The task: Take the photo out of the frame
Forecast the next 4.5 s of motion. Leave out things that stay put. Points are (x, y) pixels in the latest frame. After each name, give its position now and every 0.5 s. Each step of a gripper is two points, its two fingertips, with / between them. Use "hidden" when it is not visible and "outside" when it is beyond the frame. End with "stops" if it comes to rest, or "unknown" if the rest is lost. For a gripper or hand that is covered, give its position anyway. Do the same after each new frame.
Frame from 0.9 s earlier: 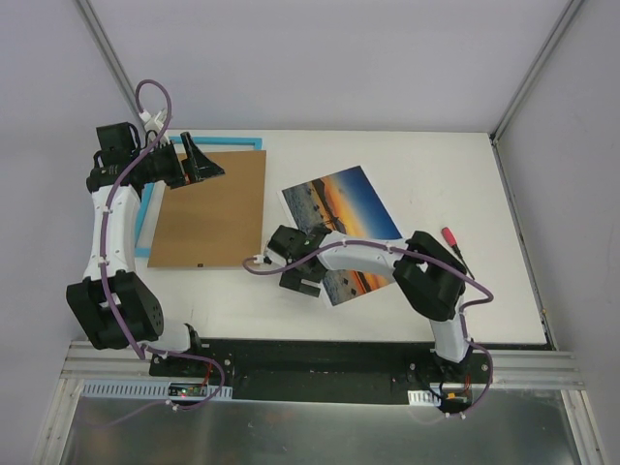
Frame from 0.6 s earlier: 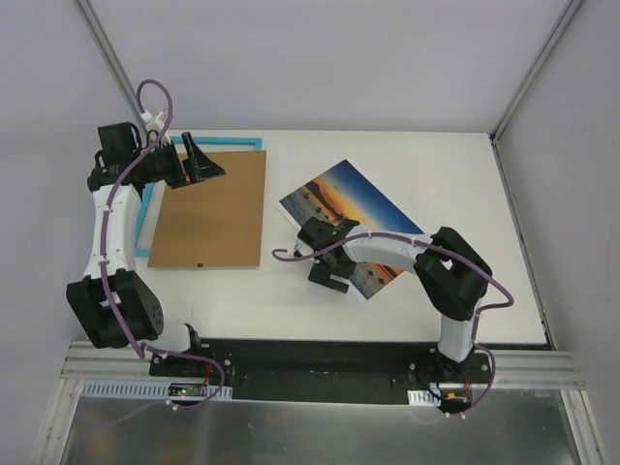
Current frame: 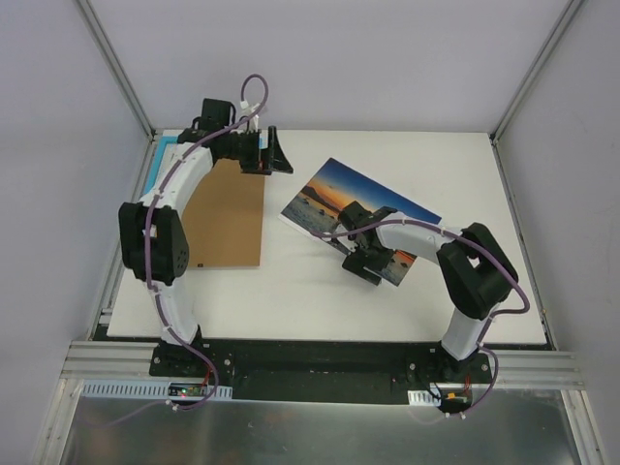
sunset photo print: (361, 220) (362, 219) (363, 217) (359, 210) (353, 204) (350, 202) stops
robot's left gripper: (272, 171)/(292, 169) (309, 203)/(331, 202) (308, 216)/(330, 216) (312, 228)/(334, 228) (318, 232)/(339, 232) (318, 232)/(340, 232) (320, 232)/(341, 233) (311, 226)/(334, 226) (277, 173)/(299, 179) (214, 192)/(243, 200)
robot's right gripper: (379, 280)/(392, 253) (389, 280)/(405, 255) (393, 278)/(410, 253) (401, 264)/(418, 240) (402, 249)/(421, 226) (399, 243)/(418, 220) (399, 240)/(418, 218) (401, 239)/(422, 215) (419, 230)/(448, 208) (436, 231)/(474, 218)

